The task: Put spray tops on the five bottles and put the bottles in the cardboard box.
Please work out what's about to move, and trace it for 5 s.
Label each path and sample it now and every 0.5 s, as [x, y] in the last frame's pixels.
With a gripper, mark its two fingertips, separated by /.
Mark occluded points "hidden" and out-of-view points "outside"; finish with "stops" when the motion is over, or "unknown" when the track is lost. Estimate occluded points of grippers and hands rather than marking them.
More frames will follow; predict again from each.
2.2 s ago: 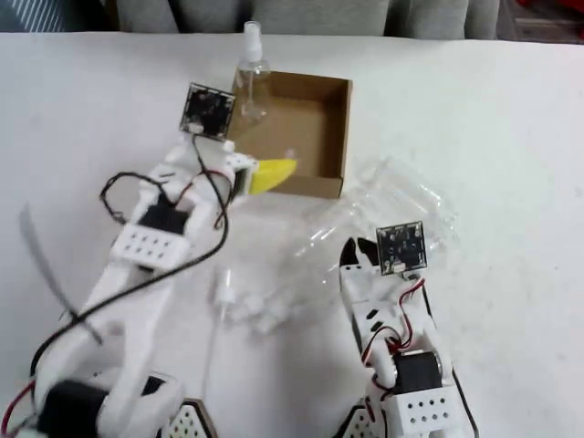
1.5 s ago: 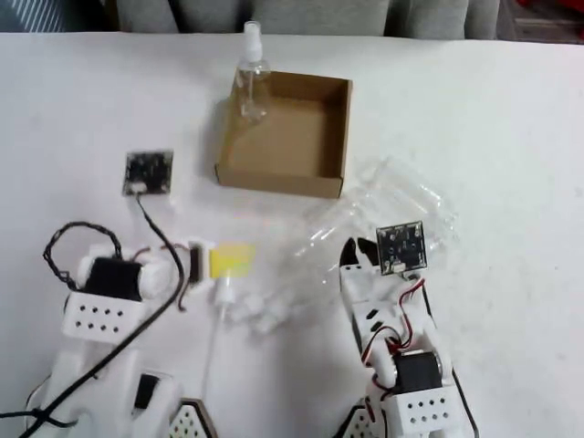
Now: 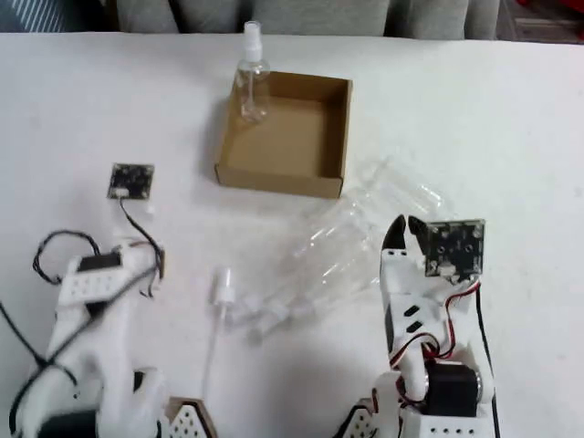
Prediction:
clear plastic bottle: [412, 192] [412, 192] [412, 192] [412, 192] [412, 192] [412, 192] [412, 192] [413, 191] [419, 189] [414, 188] [328, 201]
left gripper: [141, 255]/[164, 260] [135, 260]/[147, 262] [136, 260]/[148, 262] [137, 259]/[149, 261] [140, 259]/[151, 261] [141, 258]/[153, 261] [141, 258]/[153, 261] [141, 258]/[153, 261] [141, 258]/[153, 261] [138, 258]/[150, 260] [115, 258]/[127, 258]
right gripper: [401, 214]/[410, 215] [407, 211]/[423, 212] [409, 183]/[430, 193] [391, 176]/[419, 197] [406, 178]/[435, 204] [411, 177]/[440, 204] [404, 175]/[433, 200] [401, 173]/[428, 197] [415, 170]/[436, 195] [408, 173]/[433, 190] [300, 214]/[333, 202]

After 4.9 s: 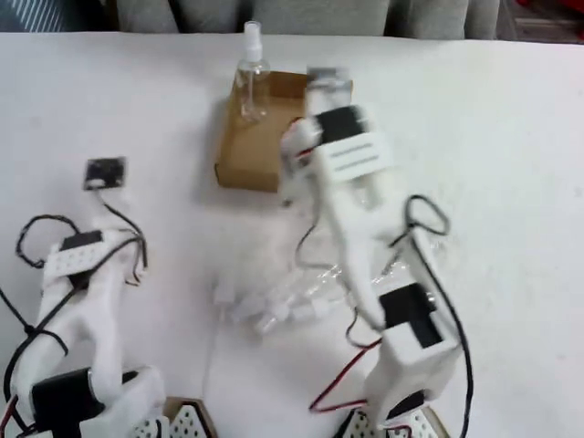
clear plastic bottle: [328, 201] hidden hidden hidden [255, 251] [255, 251] [255, 251] [249, 251] [220, 247] [180, 244] [158, 258]
left gripper: [123, 257]/[135, 258] [84, 258]/[97, 255] [78, 255]/[90, 253] [124, 248]/[141, 248] [163, 239]/[192, 241] [193, 229]/[242, 228] [212, 235]/[264, 225] [217, 242]/[258, 225] [196, 236]/[235, 220] [164, 229]/[207, 222] [146, 237]/[195, 246]
right gripper: [316, 201]/[349, 192] [238, 265]/[268, 244] [233, 262]/[268, 236] [277, 234]/[314, 215] [304, 217]/[342, 203] stops

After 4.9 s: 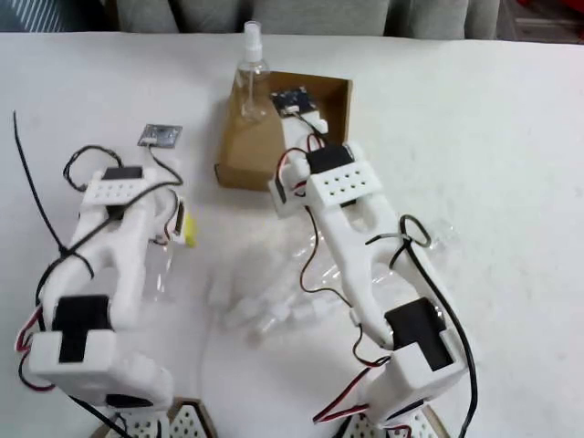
left gripper: [146, 237]/[193, 246] [145, 235]/[200, 244] [142, 234]/[202, 241] [134, 239]/[188, 234] [125, 243]/[175, 226] [127, 237]/[180, 231] [135, 243]/[193, 245] [140, 242]/[195, 249] [141, 245]/[194, 256] [143, 242]/[194, 248] [146, 237]/[195, 234]

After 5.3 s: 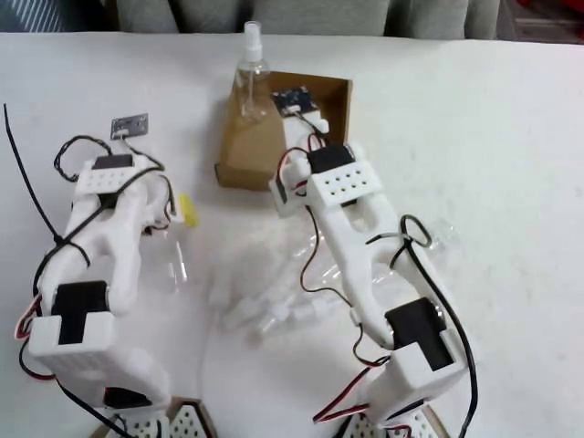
clear plastic bottle: [165, 248] [168, 247] [165, 249] [154, 248] [147, 244] [142, 241] stops
white spray top with tube: [215, 313] [215, 313] [215, 313] [215, 313] [215, 313] [215, 313] [229, 313] hidden hidden hidden hidden
left gripper: [148, 234]/[196, 225] [148, 233]/[200, 227] [147, 231]/[191, 229] [138, 229]/[179, 223] [130, 226]/[170, 218] [122, 223]/[161, 214] stops
right gripper: [305, 218]/[343, 203] [305, 218]/[343, 203] [305, 218]/[344, 203] [302, 235]/[339, 220] [267, 266]/[299, 247] [224, 301]/[250, 276] [229, 297]/[245, 281] [320, 263]/[334, 255] [469, 280]/[485, 281] [547, 305]/[562, 310] [564, 320]/[578, 325]

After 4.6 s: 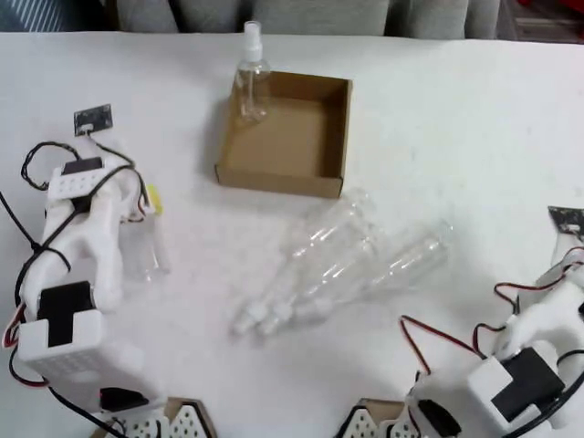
clear plastic bottle: [141, 240] [141, 240] [141, 240] [141, 240] [141, 240] [144, 235] [164, 210] [183, 185] [205, 171] [233, 202] [261, 234]
left gripper: [120, 223]/[162, 214] [120, 223]/[162, 214] [120, 223]/[162, 214] [120, 223]/[162, 214] [120, 223]/[162, 214] [123, 216]/[165, 209] [139, 185]/[185, 179] [154, 153]/[204, 150] [174, 135]/[227, 135] [216, 169]/[262, 182] [257, 203]/[297, 228]
right gripper: [552, 306]/[567, 310] [568, 323]/[581, 328] [566, 318]/[580, 324] [550, 308]/[564, 313] [548, 310]/[563, 314] [541, 313]/[555, 317] [520, 306]/[536, 308] [500, 299]/[516, 299] [471, 274]/[489, 273] [407, 182]/[436, 181] [343, 90]/[382, 88]

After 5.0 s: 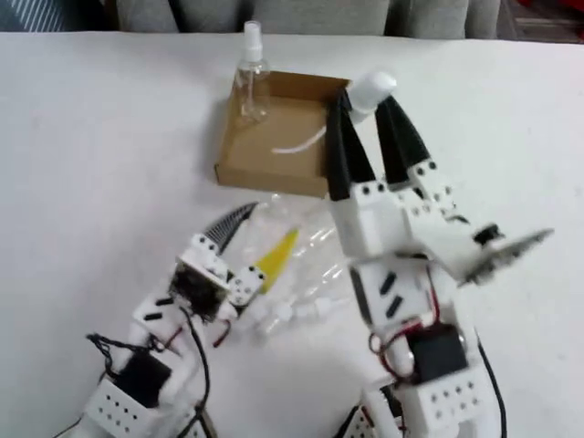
white spray top with tube: [351, 109] [344, 121] [336, 133] [332, 141] [321, 154] [302, 174] [284, 194] [280, 200] [287, 197] [288, 194] [283, 188]
right gripper: [343, 90]/[382, 88] [334, 101]/[373, 99] [326, 112]/[363, 111] [320, 122]/[356, 120] [305, 139]/[341, 132] [283, 162]/[322, 148] [262, 186]/[303, 164] [262, 192]/[309, 168] [276, 186]/[334, 165] [281, 190]/[349, 164] [308, 187]/[330, 176]

